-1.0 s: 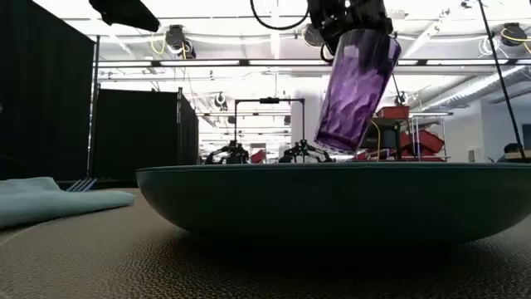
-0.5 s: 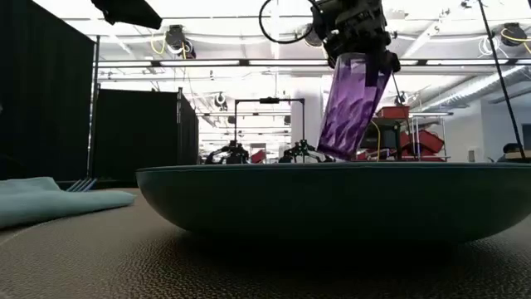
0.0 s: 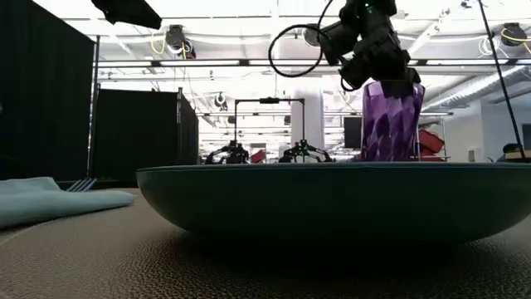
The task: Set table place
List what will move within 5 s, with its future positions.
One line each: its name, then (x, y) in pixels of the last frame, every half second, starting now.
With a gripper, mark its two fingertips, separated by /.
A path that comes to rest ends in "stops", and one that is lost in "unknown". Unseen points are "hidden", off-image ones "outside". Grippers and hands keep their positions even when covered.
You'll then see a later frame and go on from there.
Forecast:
left gripper: (159, 26)/(111, 23) (161, 24)/(112, 22) (161, 24)/(112, 22) (163, 6)/(119, 13) (158, 1)/(114, 12) (148, 15)/(100, 29) (138, 30)/(86, 47) (138, 35)/(87, 54) (134, 30)/(89, 55) (139, 41)/(98, 71) (146, 58)/(103, 87)
right gripper: (401, 97)/(391, 96) (407, 95)/(388, 94) (403, 71)/(385, 91) outside (490, 0)/(473, 22) (470, 13)/(463, 54) (450, 26)/(452, 85) (448, 36)/(455, 90) (454, 43)/(456, 95) (440, 56)/(451, 100) (427, 64)/(446, 101)

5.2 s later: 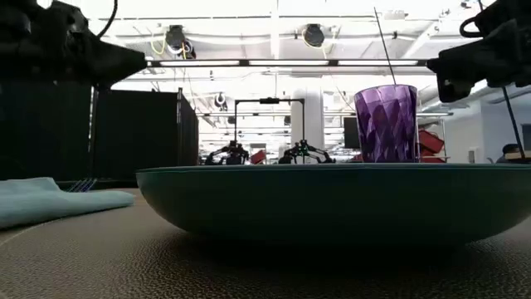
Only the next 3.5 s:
left gripper: (147, 63)/(103, 90) (147, 81)/(103, 101) (146, 86)/(104, 105) stops
right gripper: (426, 64)/(446, 100) (414, 82)/(441, 106) stops

